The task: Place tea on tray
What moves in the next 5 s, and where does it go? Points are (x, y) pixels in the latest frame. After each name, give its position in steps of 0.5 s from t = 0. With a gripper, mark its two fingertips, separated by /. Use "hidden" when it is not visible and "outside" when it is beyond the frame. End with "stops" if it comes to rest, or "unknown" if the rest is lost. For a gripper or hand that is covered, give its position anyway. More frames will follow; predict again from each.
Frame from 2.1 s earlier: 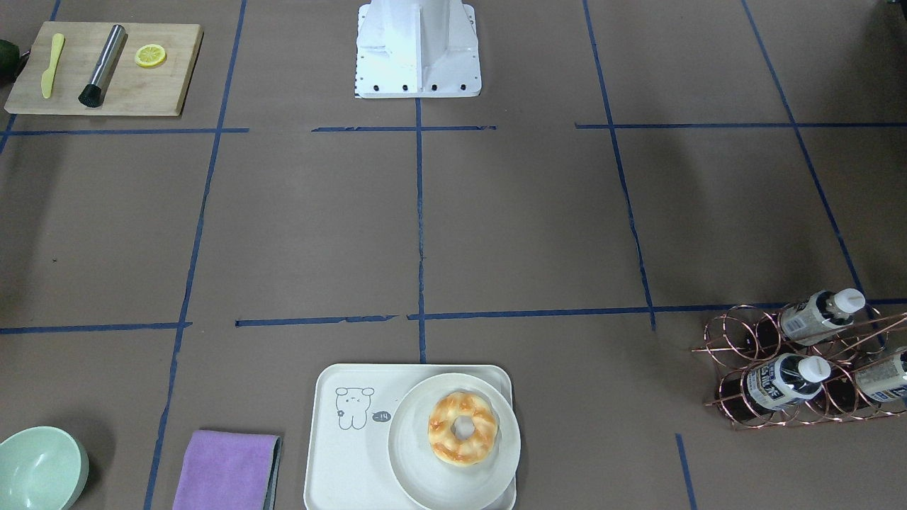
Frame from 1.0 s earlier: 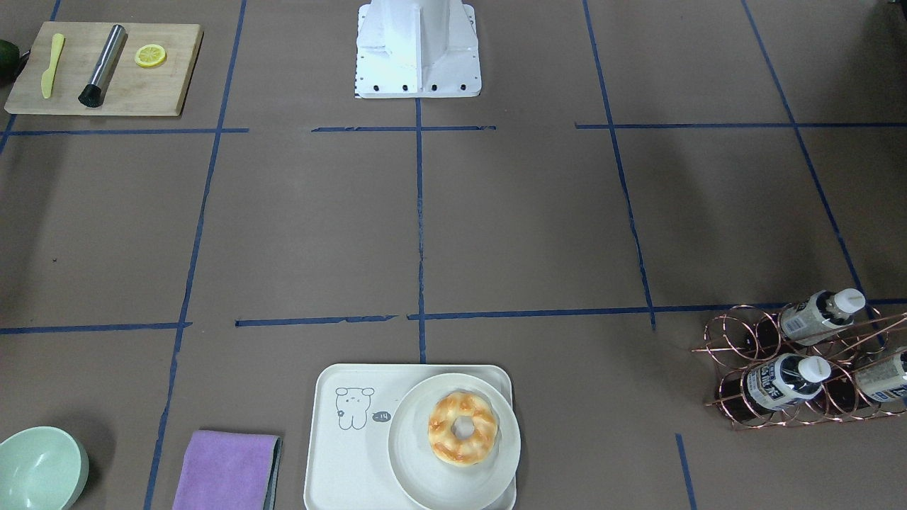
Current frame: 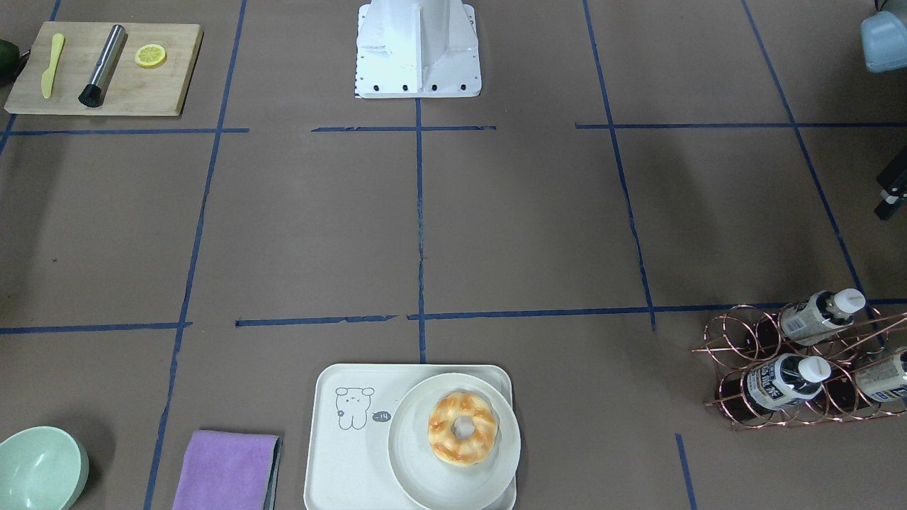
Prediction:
dark tea bottle with white cap: (802, 322) (802, 322) (802, 322) (802, 322) (802, 322) (802, 322) (802, 322) (802, 322) (802, 322) (812, 320) (832, 311)
robot's left gripper: outside/(881, 218) (877, 255)/(822, 255) (877, 281)/(825, 281) (876, 306)/(830, 307) (873, 311)/(830, 311) (869, 310)/(827, 311) (861, 309)/(821, 310) (857, 310)/(824, 310) (850, 308)/(830, 308) (858, 306)/(836, 305) (899, 307)/(876, 306)

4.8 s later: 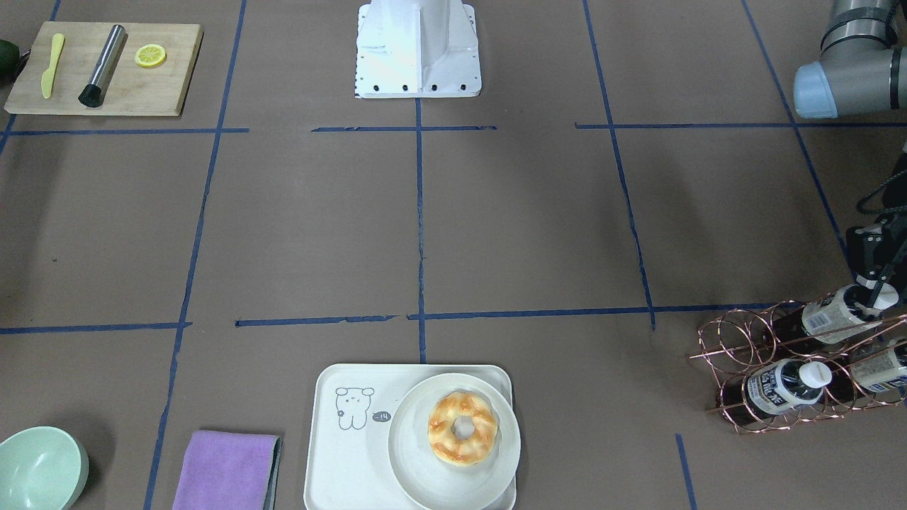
dark tea bottle with white cap: (826, 317) (844, 300) (862, 282) (792, 253) (689, 220) (582, 205) (473, 214) (438, 227) stops
robot's left gripper: (884, 306)/(862, 306) (904, 299)/(881, 299) outside outside (783, 174)/(756, 169) (608, 172)/(584, 171) (496, 188)/(473, 188) (448, 200)/(427, 202) (445, 202)/(423, 204) (454, 192)/(406, 194) (509, 155)/(446, 151)

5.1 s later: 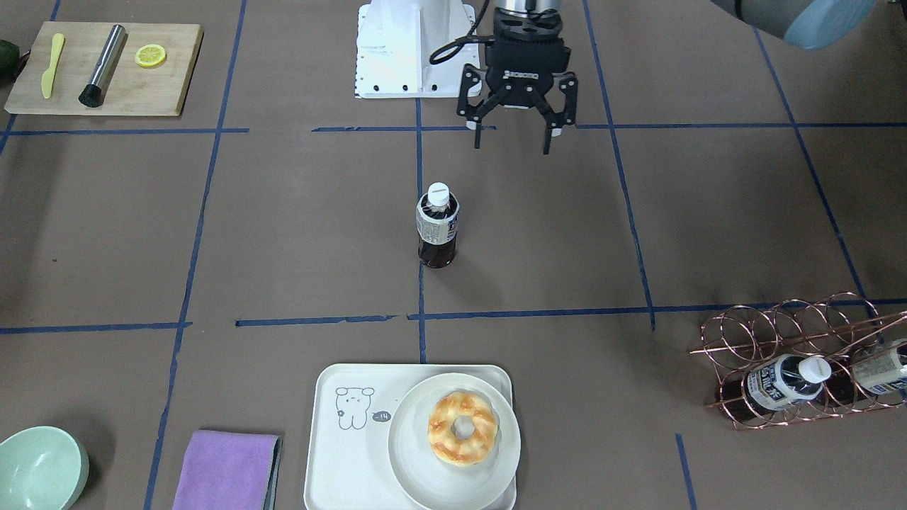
robot's left gripper: (538, 153)/(475, 147) (705, 172)/(642, 163) outside/(843, 180) outside outside stops
robot's right gripper: outside outside outside outside outside (66, 193)/outside (293, 173)/(227, 180) (432, 172)/(366, 174) (458, 191)/(397, 193) (467, 202)/(415, 205) (465, 205)/(415, 207)

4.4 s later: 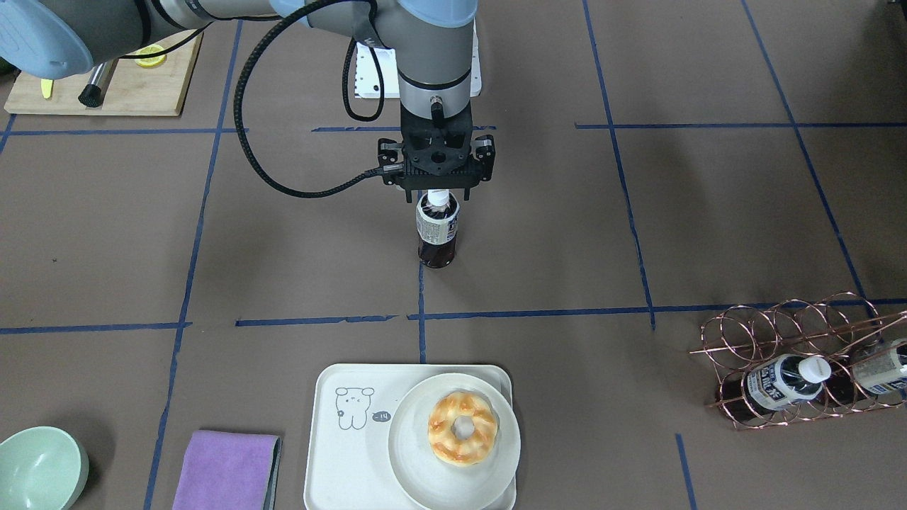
dark tea bottle with white cap: (438, 228) (438, 228) (438, 228) (438, 228) (429, 241) (415, 263) (396, 296) (369, 356) (348, 396) (341, 399) (339, 399)
robot's right gripper: (463, 201)/(410, 204) (467, 206)/(416, 207) (461, 204)/(413, 205) (456, 205)/(417, 206) (450, 204)/(426, 205) (449, 211)/(426, 212) (399, 289)/(373, 289) (365, 368)/(338, 369) (353, 389)/(326, 390) (349, 393)/(321, 393) (366, 390)/(300, 391)

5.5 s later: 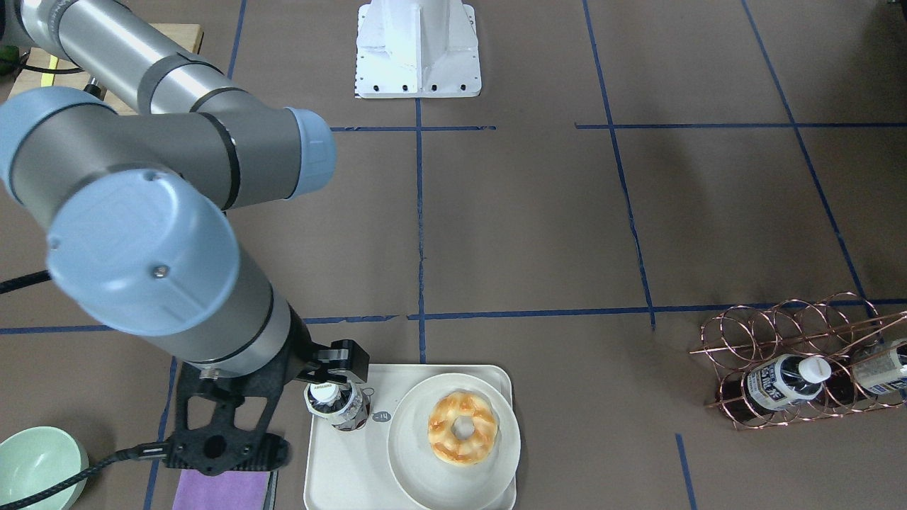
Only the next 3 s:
robot's right gripper: (344, 389)/(261, 389) (153, 351)/(62, 365) outside outside outside stops

